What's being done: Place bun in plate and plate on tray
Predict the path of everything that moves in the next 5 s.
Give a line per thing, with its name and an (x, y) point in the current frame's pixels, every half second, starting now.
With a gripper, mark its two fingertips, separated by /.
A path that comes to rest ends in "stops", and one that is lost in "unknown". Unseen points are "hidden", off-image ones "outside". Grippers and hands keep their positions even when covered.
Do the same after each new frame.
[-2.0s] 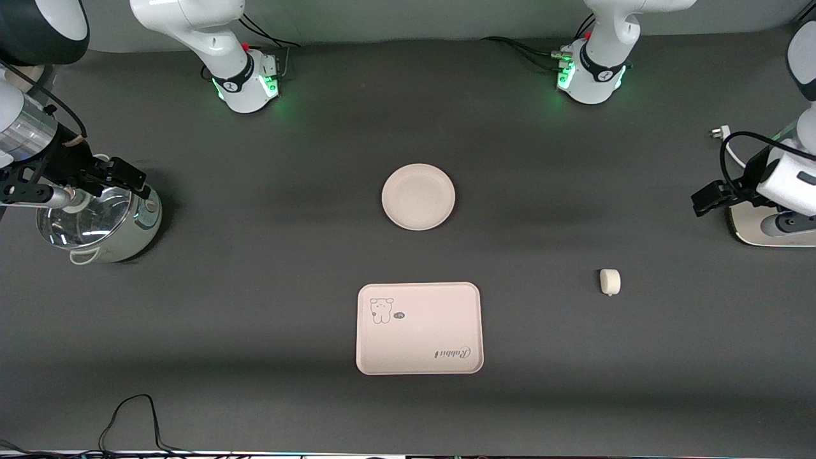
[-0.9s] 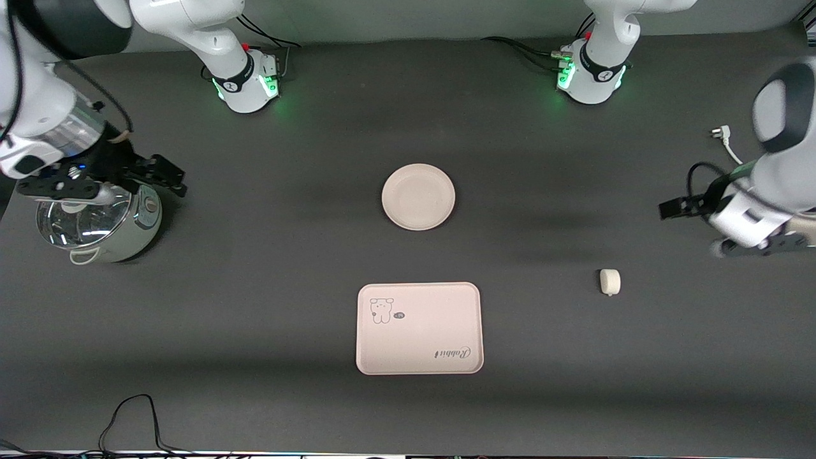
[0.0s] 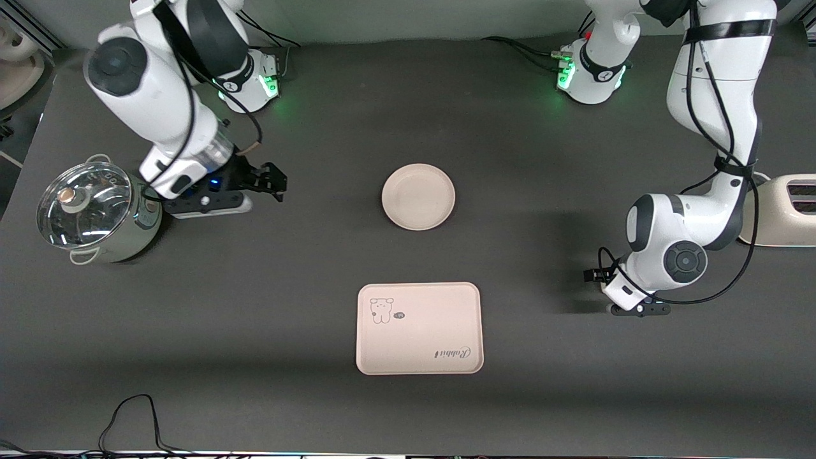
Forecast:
small white bun: hidden (613, 282) (667, 217) (580, 179) hidden hidden hidden (420, 196) stops
robot's left gripper: (591, 278)/(624, 276) (605, 279)/(616, 278) (657, 210)/(672, 209) (596, 168)/(613, 165) (455, 173)/(468, 169) (417, 190)/(429, 185) (406, 198)/(435, 185) (491, 216)/(527, 201) (617, 232)/(662, 222) (686, 220)/(737, 213) (702, 196)/(754, 187)
robot's right gripper: (235, 203)/(279, 199) (270, 206)/(311, 201) (292, 210)/(332, 203) (299, 220)/(338, 213) (312, 231)/(349, 227) (319, 244)/(354, 240) (326, 248)/(361, 245) (347, 231)/(380, 228) (365, 210)/(395, 206) (377, 207)/(385, 205) (381, 207)/(381, 206)

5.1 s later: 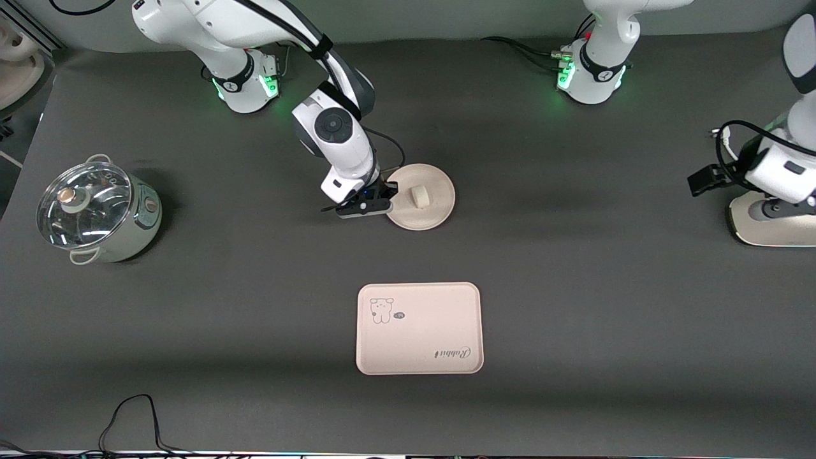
small white bun: (420, 196) (420, 196) (421, 196) (427, 194) (427, 202) (435, 232) (437, 276) (428, 321) (428, 330) stops
round beige plate: (418, 196) (418, 196) (419, 196) (424, 195) (425, 204) (432, 234) (433, 277) (424, 324) (424, 332) stops
robot's left gripper: (695, 191)/(746, 183) (690, 182)/(741, 174) (688, 182)/(739, 174) (687, 181)/(738, 173) (686, 179)/(737, 171) (680, 174)/(733, 168) (683, 174)/(737, 168) (669, 172)/(720, 166) (671, 171)/(723, 165) stops
robot's right gripper: (379, 205)/(379, 205) (371, 205)/(386, 204) (376, 199)/(396, 196) (388, 199)/(389, 199) (387, 203)/(388, 203) (398, 210)/(399, 210) (381, 276)/(382, 276) (383, 324)/(384, 324) (384, 325)/(387, 326) (358, 334)/(387, 334) (250, 295)/(288, 298)

